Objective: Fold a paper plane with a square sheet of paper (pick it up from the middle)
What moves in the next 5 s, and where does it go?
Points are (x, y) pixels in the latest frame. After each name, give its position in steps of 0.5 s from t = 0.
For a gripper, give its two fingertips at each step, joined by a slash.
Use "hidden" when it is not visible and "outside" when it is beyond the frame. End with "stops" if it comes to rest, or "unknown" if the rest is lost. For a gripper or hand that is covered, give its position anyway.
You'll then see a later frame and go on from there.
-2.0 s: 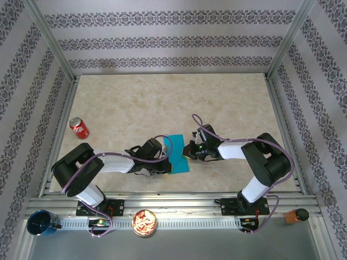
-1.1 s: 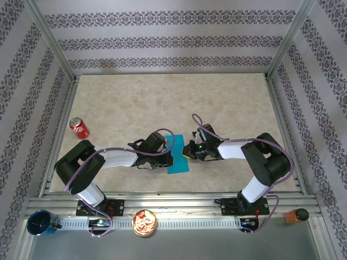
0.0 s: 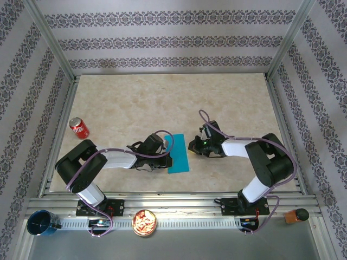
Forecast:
blue folded paper: (177, 154) (176, 154) (176, 154) (176, 155) (174, 154) (174, 154) (175, 154) (175, 154) (179, 147) (198, 136) (196, 136)
robot's left gripper: (172, 165)/(172, 165) (175, 154)/(176, 154) (171, 160)/(172, 160) (172, 161)/(172, 161) (172, 160)/(172, 160) (172, 160)/(172, 160) (172, 160)/(172, 160) (172, 160)/(173, 160) (165, 144)/(172, 144) (149, 143)/(161, 144) (132, 139)/(151, 139)
robot's right gripper: (188, 149)/(188, 149) (188, 154)/(189, 155) (185, 162)/(188, 164) (182, 166)/(185, 168) (180, 157)/(184, 160) (178, 151)/(182, 155) (179, 149)/(183, 152) (180, 151)/(180, 152) (183, 143)/(184, 143) (204, 133)/(205, 133) (201, 132)/(201, 132)

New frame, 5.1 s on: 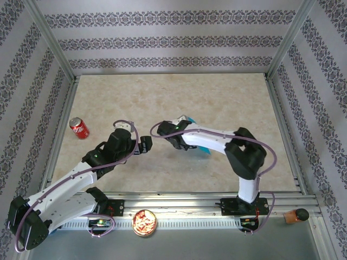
blue folded paper: (195, 135) (182, 151) stops
robot's left gripper: (130, 140)/(149, 139) (120, 140)/(138, 137) (144, 147)/(156, 144) (161, 149)/(170, 146) (166, 149)/(173, 147) (168, 150)/(174, 147) (169, 150)/(174, 147) (170, 150)/(175, 147) (171, 150)/(175, 147) (172, 149)/(175, 147) (173, 148)/(173, 148)
robot's right gripper: (196, 134)/(196, 134) (171, 151)/(177, 150) (190, 150)/(193, 152) (187, 151)/(189, 151) stops

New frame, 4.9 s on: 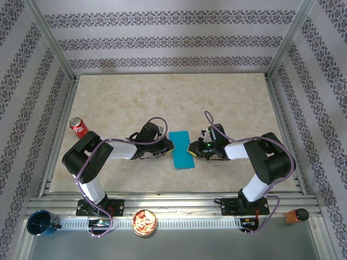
blue folded paper: (181, 150) (177, 147) (177, 148) (177, 148) (177, 148) (176, 148) (174, 147) (172, 150) (171, 151) stops
robot's left gripper: (173, 148)/(174, 148) (170, 144)/(170, 144) (170, 146)/(170, 146) (170, 146)/(170, 146) (170, 146)/(170, 146) (170, 146)/(170, 146) (160, 139)/(165, 136) (172, 132)/(174, 132) (170, 141)/(172, 140) stops
robot's right gripper: (187, 150)/(188, 151) (183, 148)/(187, 148) (170, 169)/(176, 160) (174, 168)/(178, 159) (174, 163)/(176, 159) (176, 162)/(176, 161) (175, 158)/(175, 158) (168, 160)/(169, 160) (167, 161)/(168, 161) (172, 157)/(172, 157) (173, 156)/(173, 156)

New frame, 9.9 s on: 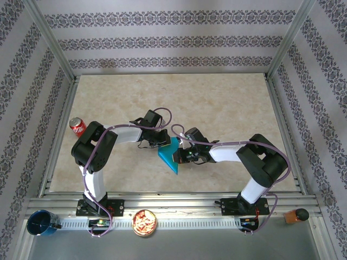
robot's left gripper: (169, 143)/(169, 143) (169, 143)/(169, 143) (169, 144)/(169, 143) (169, 144)/(169, 143) (169, 143)/(169, 143) (169, 144)/(169, 143) (169, 143)/(169, 143) (169, 143)/(169, 143) (169, 143)/(169, 143) (167, 142)/(170, 141) (160, 146)/(160, 146)

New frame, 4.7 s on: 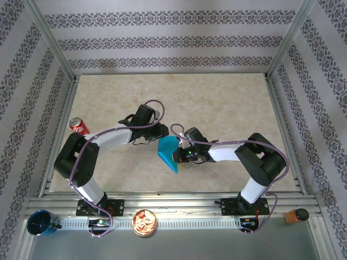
robot's left gripper: (164, 135)/(168, 134) (160, 150)/(160, 150) (167, 155)/(167, 155) (167, 158)/(167, 158) (169, 156)/(169, 156) (168, 156)/(168, 156) (168, 156)/(168, 156) (167, 159)/(167, 159) stops
robot's right gripper: (173, 158)/(173, 158) (173, 158)/(173, 158) (173, 158)/(173, 158) (173, 158)/(173, 158) (173, 158)/(173, 158) (173, 158)/(173, 158) (173, 158)/(173, 158) (173, 158)/(173, 158) (172, 152)/(176, 152) (168, 166)/(169, 166) (168, 167)/(168, 167)

